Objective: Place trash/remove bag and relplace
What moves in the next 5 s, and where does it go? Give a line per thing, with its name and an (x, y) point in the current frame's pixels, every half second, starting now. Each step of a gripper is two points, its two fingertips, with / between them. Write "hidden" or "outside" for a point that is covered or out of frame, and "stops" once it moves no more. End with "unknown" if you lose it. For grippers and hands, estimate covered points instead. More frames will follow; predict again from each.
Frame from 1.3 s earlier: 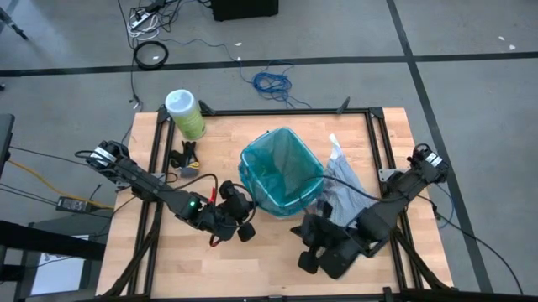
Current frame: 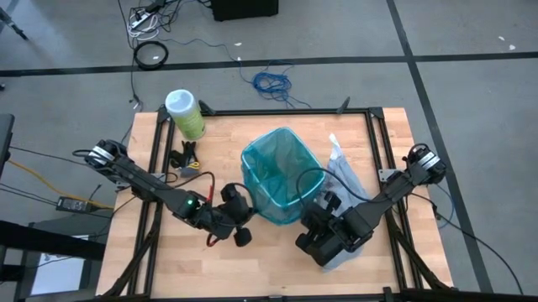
robot's left gripper: (259, 210)/(259, 211) (254, 210)/(254, 210) (178, 129)/(178, 129) (152, 130)/(152, 131) (176, 158)/(176, 158) (195, 189)/(195, 189) (200, 202)/(200, 202) stops
robot's right gripper: (303, 215)/(303, 215) (301, 218)/(301, 218) (350, 172)/(350, 172) (395, 138)/(395, 138) (393, 156)/(393, 156) (365, 189)/(365, 189) (341, 197)/(341, 197) (339, 193)/(339, 193) stops

